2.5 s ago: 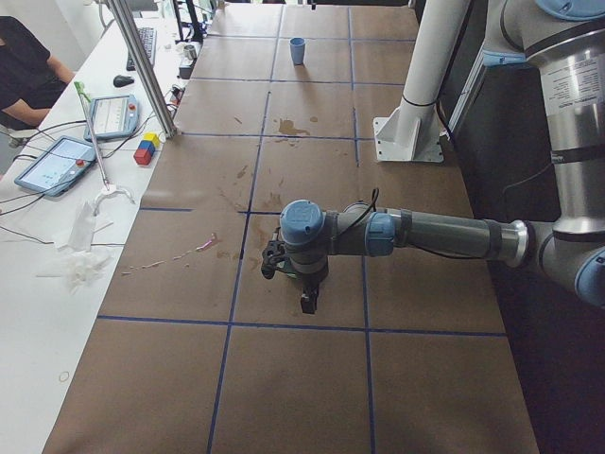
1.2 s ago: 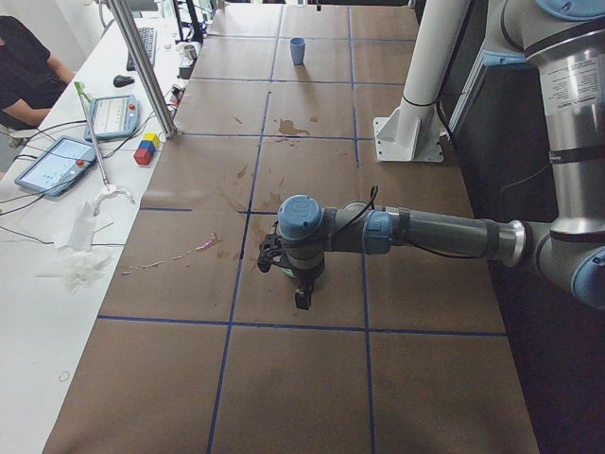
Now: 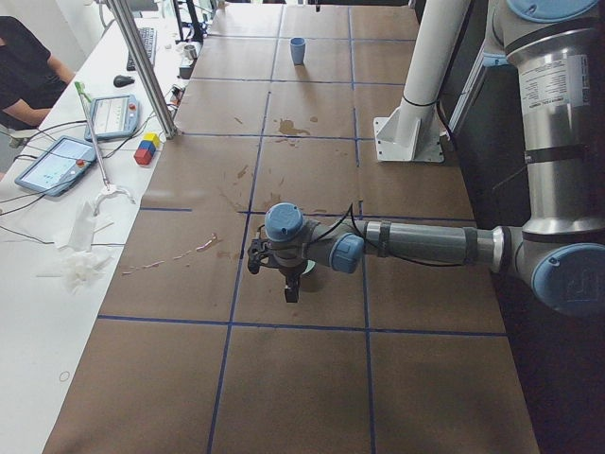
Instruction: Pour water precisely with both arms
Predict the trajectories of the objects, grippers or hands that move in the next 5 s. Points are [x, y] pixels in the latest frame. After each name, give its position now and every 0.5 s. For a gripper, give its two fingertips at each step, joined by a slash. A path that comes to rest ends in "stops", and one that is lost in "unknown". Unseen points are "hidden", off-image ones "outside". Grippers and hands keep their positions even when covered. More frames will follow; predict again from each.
light green bowl: [298, 264] [298, 264] [298, 264] [298, 264] hidden hidden hidden hidden hidden [296, 128] [296, 129]
robot's left gripper: [295, 297]/[299, 268] [288, 286]/[291, 259] [293, 286]/[295, 262] [299, 285]/[301, 267] [301, 278]/[301, 278] [299, 251]/[299, 250] [293, 214]/[293, 213] [299, 181]/[299, 180] [301, 150]/[301, 149] [296, 139]/[296, 138] [296, 140]/[296, 140]

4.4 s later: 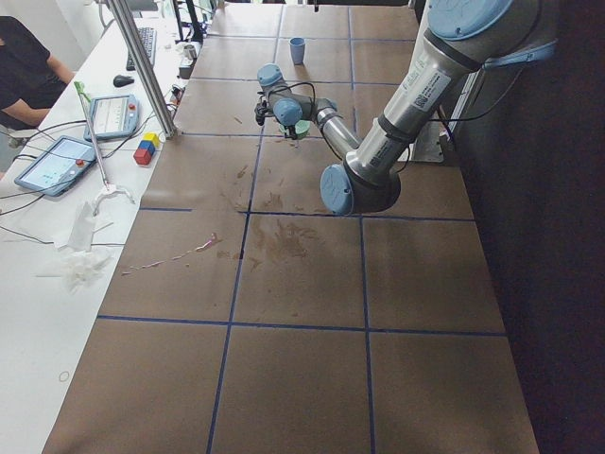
robot's left gripper: [296, 139]/[296, 139] [296, 140]/[296, 140] [295, 138]/[295, 138] [297, 140]/[297, 139] [297, 143]/[298, 135] [294, 140]/[296, 124] [292, 140]/[295, 120] stops
robot's right gripper: [318, 13]/[312, 6] [318, 13]/[312, 6] [318, 13]/[312, 6] [318, 13]/[312, 6] [317, 12]/[311, 6] [315, 14]/[310, 7] [320, 21]/[314, 15] [318, 36]/[314, 29] [313, 43]/[312, 34] [313, 49]/[312, 39] [310, 52]/[310, 41]

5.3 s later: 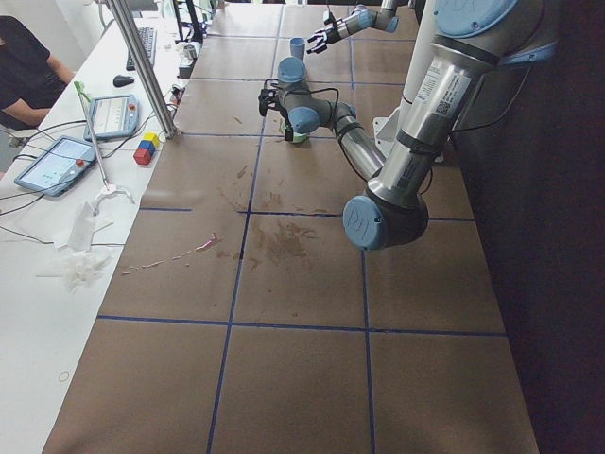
robot's right gripper: [308, 53]/[309, 42] [307, 56]/[307, 46] [306, 57]/[307, 47] [304, 57]/[305, 47] [302, 57]/[303, 47] [300, 59]/[301, 49] [297, 56]/[299, 46] [294, 55]/[295, 45] [292, 54]/[293, 45] [289, 54]/[289, 44] [286, 63]/[285, 51]

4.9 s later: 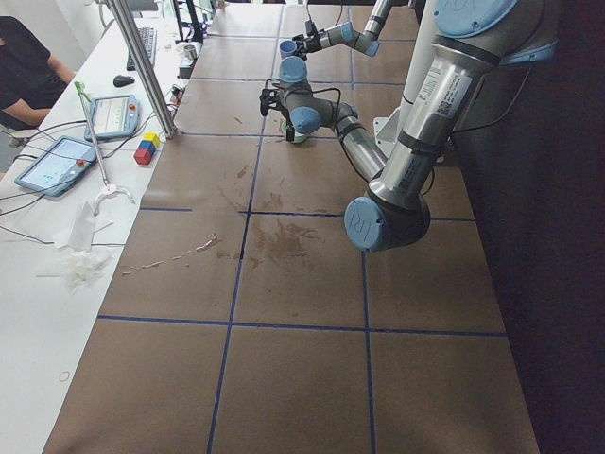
robot's right gripper: [286, 60]/[285, 49] [287, 77]/[284, 65] [290, 91]/[287, 78] [291, 98]/[287, 83] [290, 102]/[286, 85] [289, 103]/[285, 85] [290, 103]/[285, 85] [292, 103]/[286, 86] [294, 103]/[288, 86] stops

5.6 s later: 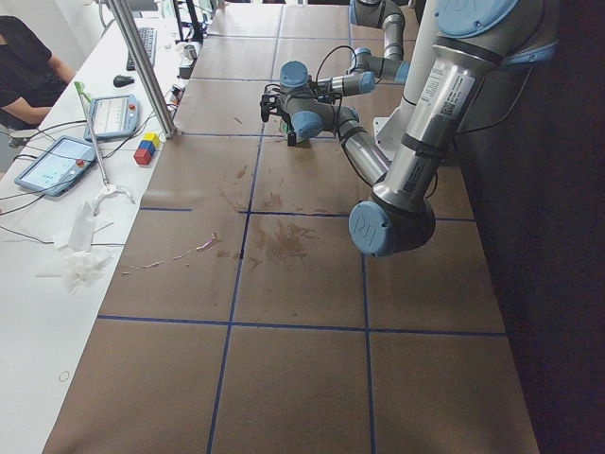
blue cup: hidden hidden hidden [302, 76] [304, 65] [305, 55] [305, 49] [305, 44] [303, 44] [300, 45] [297, 46]
robot's right gripper: [297, 101]/[290, 89] [297, 100]/[290, 89] [296, 96]/[289, 85] [298, 94]/[291, 78] [302, 82]/[298, 64] [304, 67]/[302, 51] [303, 57]/[302, 44] [303, 51]/[302, 41] [298, 45]/[297, 37] [294, 52]/[294, 43] [294, 52]/[294, 44]

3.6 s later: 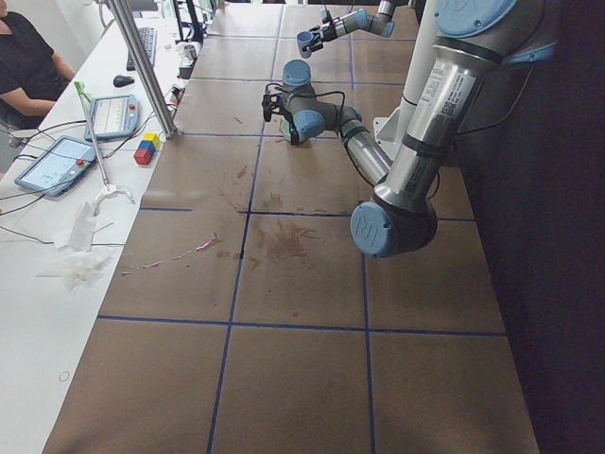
robot's left gripper: [294, 144]/[294, 122] [294, 143]/[294, 121] [295, 143]/[294, 121] [295, 142]/[295, 120] [295, 141]/[295, 119] [296, 142]/[295, 120] [296, 144]/[295, 122] [296, 145]/[296, 123] [296, 147]/[295, 125] [305, 148]/[303, 127] [308, 149]/[305, 130]
robot's right gripper: [303, 50]/[302, 40] [297, 46]/[297, 38] [294, 52]/[294, 44] [294, 51]/[294, 43] [296, 50]/[296, 42] [297, 49]/[297, 41] [297, 45]/[296, 38] [294, 39]/[292, 32] [289, 31]/[288, 25] [285, 18]/[283, 12] [286, 5]/outside

